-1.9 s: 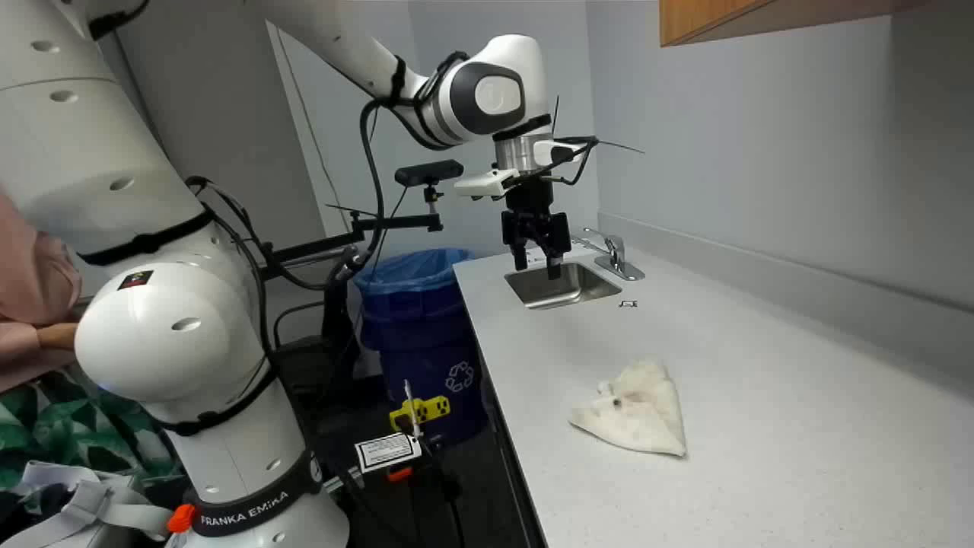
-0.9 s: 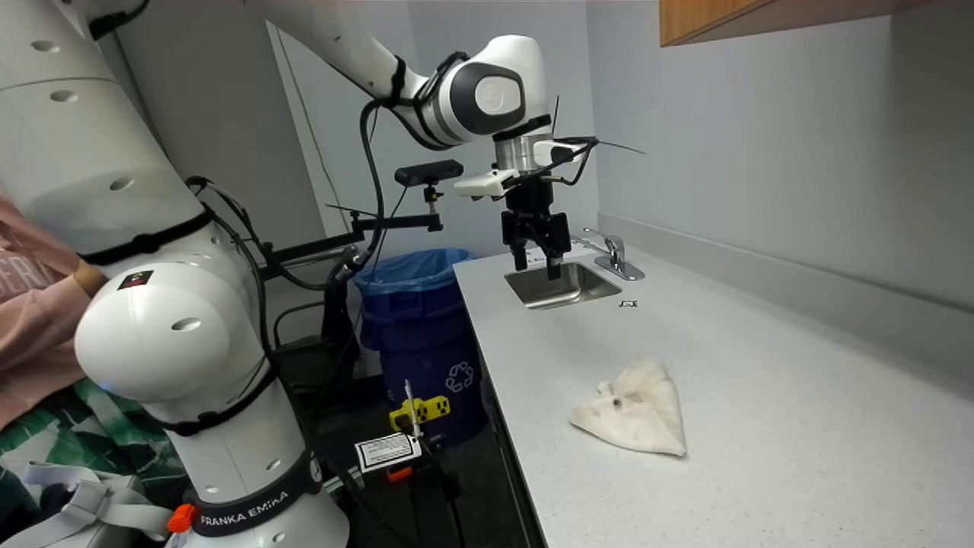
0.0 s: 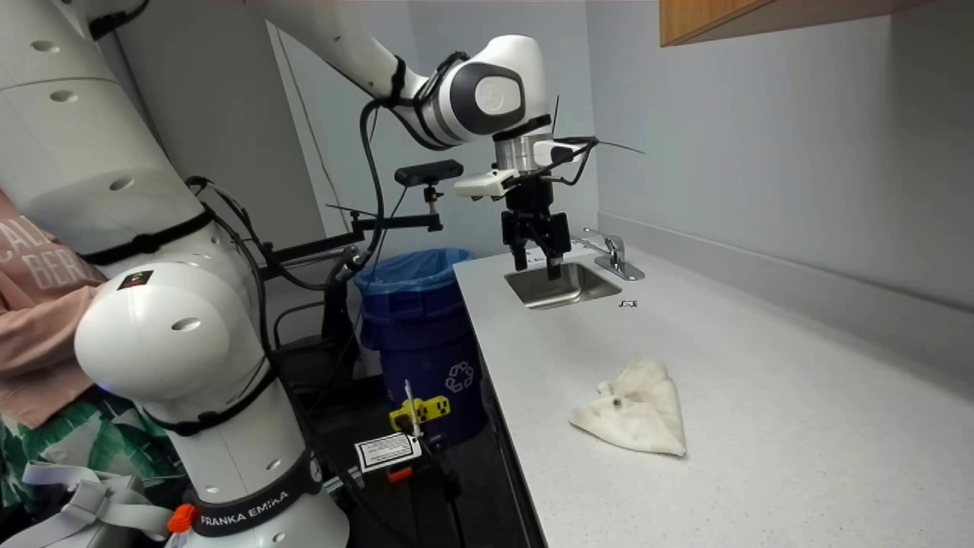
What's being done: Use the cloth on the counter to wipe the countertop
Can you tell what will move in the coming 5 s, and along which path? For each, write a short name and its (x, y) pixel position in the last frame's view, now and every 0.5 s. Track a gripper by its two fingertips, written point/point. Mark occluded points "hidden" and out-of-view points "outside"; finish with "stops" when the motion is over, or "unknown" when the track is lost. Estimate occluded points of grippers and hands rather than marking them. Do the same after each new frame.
gripper: (555, 278)/(524, 270) (555, 278)/(524, 270) (555, 278)/(524, 270) (555, 278)/(524, 270) (554, 282)/(523, 274) (552, 290)/(521, 281) (556, 296)/(525, 288) (575, 316)/(545, 307) (604, 342)/(579, 327) (612, 390)/(597, 368) (612, 399)/(600, 376)

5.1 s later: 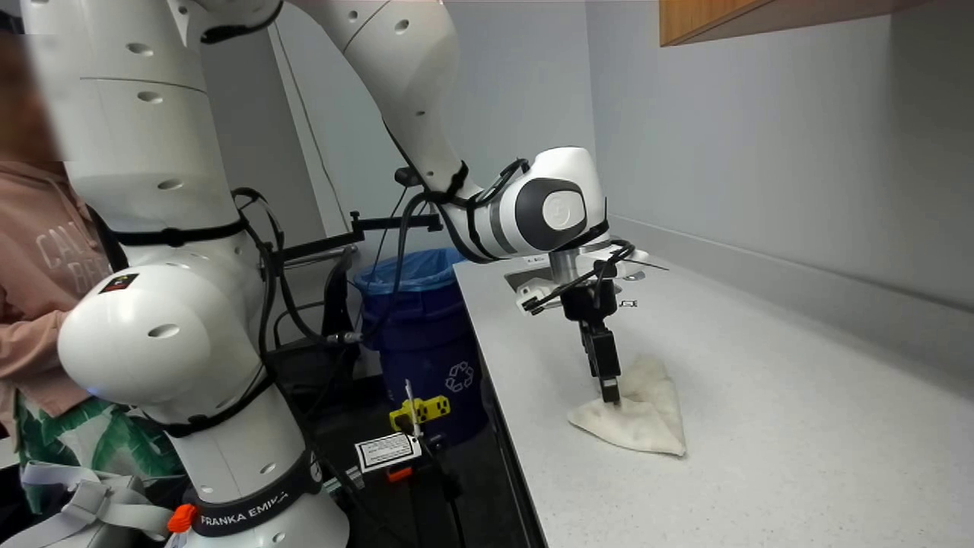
white cloth: (636, 413) (636, 413) (636, 413) (688, 416) (740, 420) (791, 423) (834, 432) (865, 460) (893, 465) (896, 457) (898, 451)
gripper: (612, 399)/(600, 376) (626, 393)/(612, 367) (624, 413)/(611, 382) (639, 416)/(631, 398) (693, 419)/(691, 415) (775, 404)/(773, 402) (813, 408)/(812, 406) (841, 440)/(840, 438) (873, 439)/(872, 436) (884, 436)/(883, 433) (877, 448)/(877, 444)

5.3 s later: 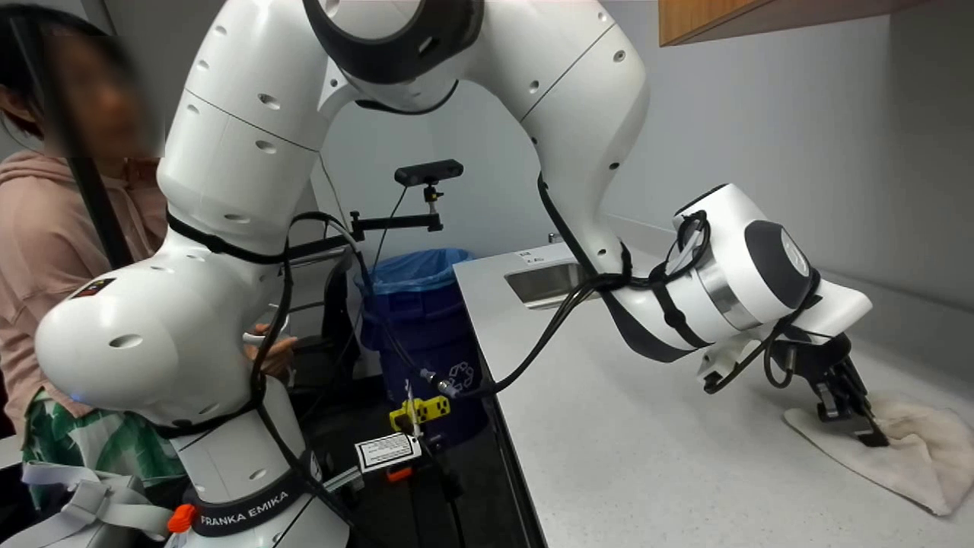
white cloth: (898, 449) (890, 444) (890, 444) (891, 449) (892, 452) (892, 452) (892, 452) (881, 444) (846, 422) (817, 405) (819, 413)
gripper: (876, 443)/(875, 439) (867, 440)/(864, 422) (867, 440)/(864, 422) (874, 448)/(869, 411) (897, 436)/(887, 385) (924, 443)/(915, 403) (924, 444)/(923, 434) (895, 441)/(895, 440) (861, 425)/(861, 424) (815, 401)/(815, 400) (823, 413)/(823, 412)

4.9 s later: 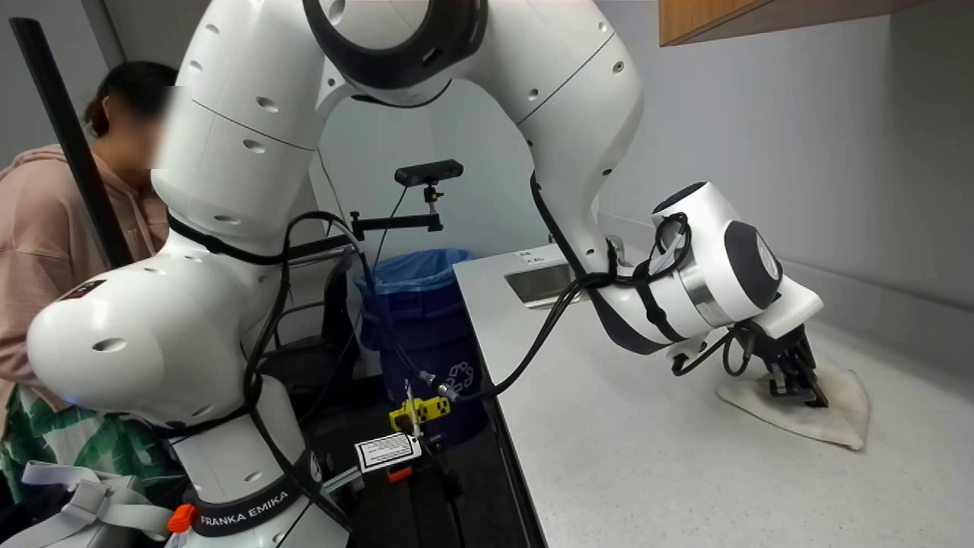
white cloth: (810, 402) (846, 444) (886, 487) (867, 459) (805, 398) (784, 378) (833, 412) (884, 466) (839, 430) (794, 394) (805, 402)
gripper: (817, 406)/(817, 406) (856, 447)/(856, 447) (897, 495)/(897, 494) (885, 475)/(885, 474) (812, 404)/(812, 403) (790, 384)/(790, 383) (846, 419)/(846, 418) (898, 474)/(898, 473) (868, 450)/(868, 449) (780, 386)/(780, 385) (803, 400)/(803, 400)

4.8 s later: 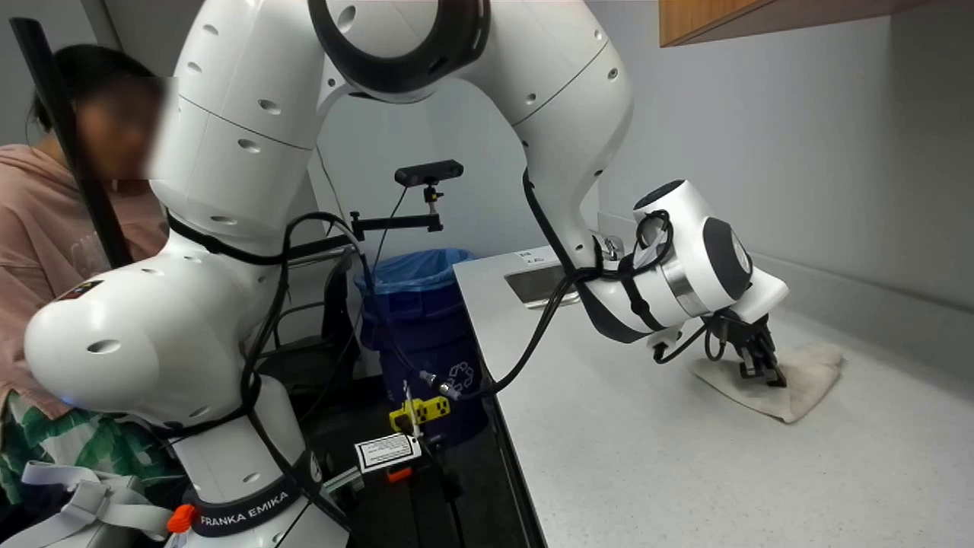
white cloth: (775, 379) (849, 438) (900, 490) (839, 434) (798, 399) (820, 420) (906, 492) (861, 453) (816, 415) (772, 379) (738, 378)
gripper: (777, 384)/(777, 384) (869, 449)/(869, 449) (932, 516)/(932, 516) (868, 456)/(868, 455) (786, 393)/(786, 392) (826, 419)/(826, 418) (925, 500)/(925, 499) (888, 460)/(888, 460) (803, 395)/(803, 394) (776, 384)/(776, 384) (741, 384)/(740, 384)

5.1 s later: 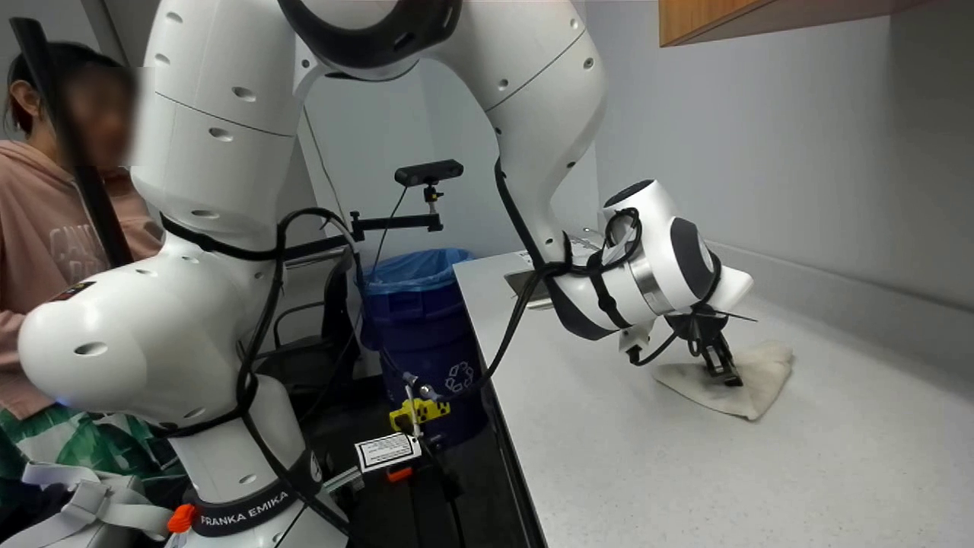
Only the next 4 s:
white cloth: (734, 378) (685, 379) (670, 385) stops
gripper: (734, 384)/(734, 384) (685, 386)/(685, 385) (675, 389)/(675, 388) (712, 348)/(712, 348) (697, 321)/(697, 321) (690, 305)/(688, 304) (701, 309)/(684, 289) (708, 321)/(684, 286) (704, 328)/(682, 291)

